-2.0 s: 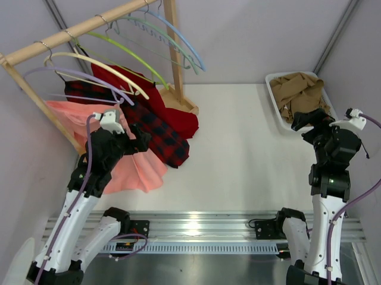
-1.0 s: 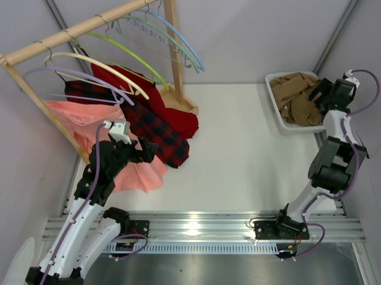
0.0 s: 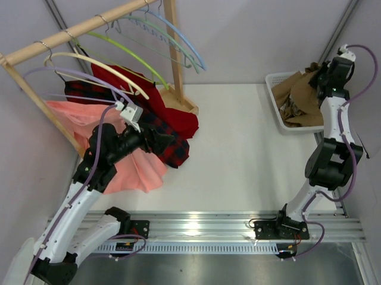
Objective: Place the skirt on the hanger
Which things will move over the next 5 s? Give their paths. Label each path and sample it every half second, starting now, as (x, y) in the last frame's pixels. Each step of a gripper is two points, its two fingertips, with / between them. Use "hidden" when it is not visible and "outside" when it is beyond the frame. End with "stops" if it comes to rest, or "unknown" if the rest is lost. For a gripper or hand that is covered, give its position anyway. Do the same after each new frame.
brown skirt with white lining: (300, 97) (295, 80) (257, 101) (233, 146) (228, 167) (230, 173) (230, 173) (234, 174) (240, 174) stops
robot's left gripper: (156, 127)/(173, 136) (187, 125)/(202, 138) (206, 119)/(221, 133) (183, 114)/(204, 122) (191, 128)/(210, 133) (195, 144)/(212, 150) (190, 157)/(207, 165) (190, 156)/(208, 164) (202, 141)/(216, 152) (203, 156)/(215, 168) (209, 162)/(211, 164)
robot's right gripper: (313, 78)/(313, 78) (311, 47)/(311, 47) (261, 65)/(261, 65) (233, 150)/(233, 150) (222, 187)/(239, 181) (244, 154)/(263, 160) (248, 159)/(263, 165) (254, 154)/(254, 154) (252, 144)/(252, 144) (255, 148)/(255, 148) (254, 146)/(254, 146)

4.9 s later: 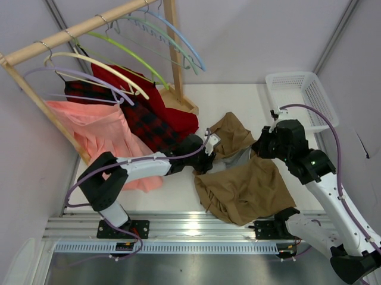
brown skirt with white lining: (241, 174) (233, 167) (221, 135) (229, 165) (231, 168) stops
robot's left gripper: (207, 162)/(212, 167) (205, 130)/(205, 130) (182, 101)/(182, 101) (189, 148)/(189, 148) (186, 136)/(205, 145) (229, 140)/(239, 147) (243, 157)/(248, 160) (240, 160)/(245, 162) (237, 151)/(243, 153) (234, 150)/(241, 152) (232, 162)/(239, 165)
robot's right gripper: (254, 146)/(254, 146) (258, 141)/(258, 141) (268, 109)/(268, 109) (256, 147)/(256, 147) (256, 147)/(256, 147) (253, 145)/(253, 145) (256, 145)/(256, 145) (257, 145)/(257, 145) (253, 150)/(253, 150) (253, 153)/(253, 153) (256, 152)/(256, 152)

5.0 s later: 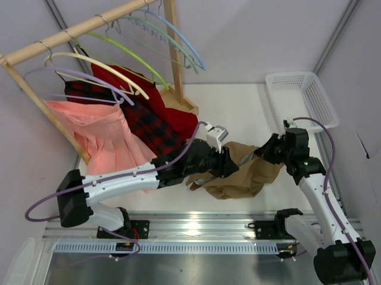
robot's left gripper: (232, 164)/(238, 168) (229, 168)/(235, 169) (231, 174)/(237, 174) (231, 170)/(239, 169) (214, 153)/(230, 152) (214, 159)/(228, 166) (203, 182)/(214, 187) (202, 189)/(210, 193) (210, 189)/(217, 193) (203, 185)/(209, 188) (200, 180)/(207, 182)
robot's right gripper: (256, 152)/(256, 152) (255, 151)/(255, 151) (255, 152)/(255, 152) (255, 153)/(255, 153) (254, 160)/(254, 160) (252, 162)/(252, 162) (255, 158)/(255, 158) (256, 151)/(256, 151) stops

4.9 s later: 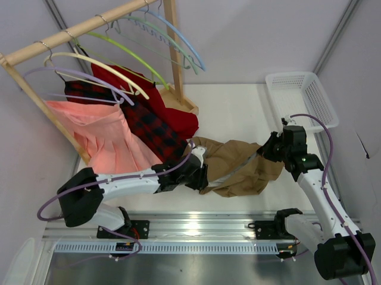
robot's left gripper: (200, 181)/(207, 184) (204, 184)/(210, 186) (205, 186)/(210, 188) (204, 183)/(212, 187) (205, 183)/(206, 184) (206, 168)/(206, 168) (205, 180)/(207, 182) (206, 186)/(213, 193) (205, 182)/(212, 188) (201, 179)/(207, 183) (202, 180)/(208, 184)

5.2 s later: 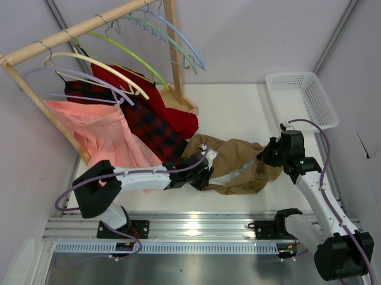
robot's left gripper: (202, 180)/(207, 184) (201, 180)/(202, 180) (204, 171)/(204, 171) (199, 152)/(199, 152) (194, 133)/(194, 133) (201, 179)/(206, 178) (212, 192)/(220, 189) (213, 191)/(222, 187) (212, 190)/(220, 186) (214, 185)/(215, 185) (204, 180)/(204, 180)
robot's right gripper: (259, 156)/(259, 156) (259, 156)/(259, 156) (259, 156)/(259, 156) (263, 158)/(263, 158) (272, 154)/(272, 154) (263, 156)/(263, 156) (262, 150)/(262, 150) stops

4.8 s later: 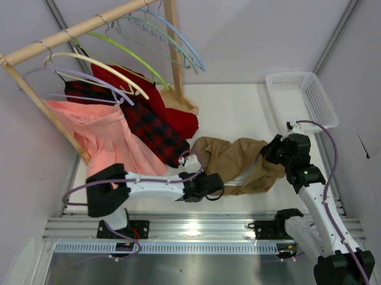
robot's left gripper: (207, 185)/(207, 185) (190, 159)/(190, 159) (189, 155)/(189, 155) (207, 188)/(217, 191) (210, 190)/(224, 194) (203, 189)/(215, 191) (205, 189)/(209, 190) (201, 186)/(201, 186) (196, 168)/(196, 168) (191, 165)/(191, 165) (187, 160)/(187, 160)
robot's right gripper: (261, 149)/(261, 149) (262, 150)/(262, 150) (263, 141)/(263, 141) (260, 152)/(260, 152) (261, 149)/(261, 149) (261, 148)/(261, 148) (261, 147)/(261, 147) (262, 148)/(262, 148) (261, 148)/(261, 148) (252, 154)/(252, 154) (248, 128)/(264, 131)

